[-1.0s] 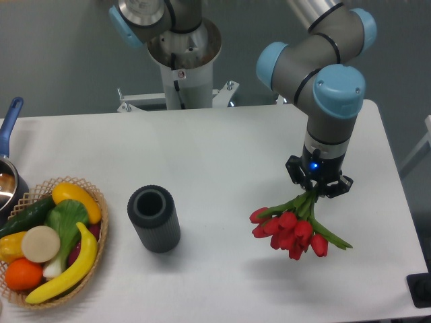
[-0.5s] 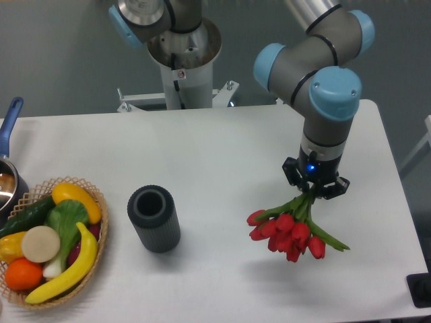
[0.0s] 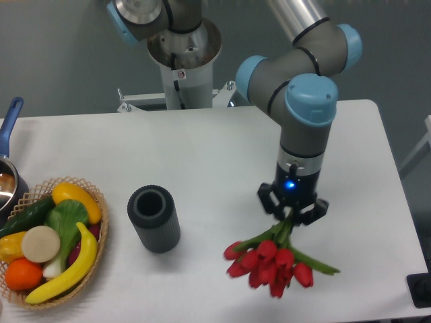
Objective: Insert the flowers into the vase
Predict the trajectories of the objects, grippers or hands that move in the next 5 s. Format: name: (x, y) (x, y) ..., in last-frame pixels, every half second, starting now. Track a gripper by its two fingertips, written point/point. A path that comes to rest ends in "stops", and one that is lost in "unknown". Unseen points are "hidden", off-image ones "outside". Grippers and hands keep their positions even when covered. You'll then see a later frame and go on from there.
red tulip bouquet: (275, 257) (230, 262) (169, 227) (123, 180) (104, 178) (101, 185) (102, 189) (110, 192) (125, 195) (146, 190) (152, 192)
gripper: (290, 230)/(287, 229) (236, 251)/(232, 249) (175, 238)/(171, 235) (128, 199)/(125, 195) (113, 206)/(110, 202) (112, 209)/(110, 205) (113, 207)/(111, 203) (118, 211)/(113, 204) (142, 220)/(125, 195) (164, 218)/(138, 185) (179, 213)/(152, 181)

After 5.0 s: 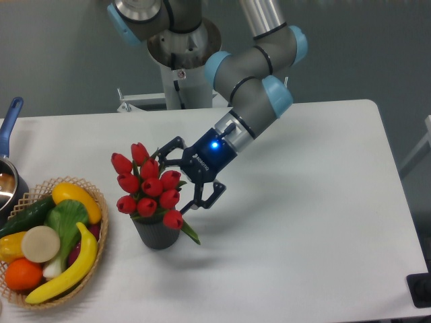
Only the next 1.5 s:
gripper: (179, 213)/(152, 181) (207, 203)/(176, 174) (271, 197)/(232, 173) (312, 200)/(274, 185)

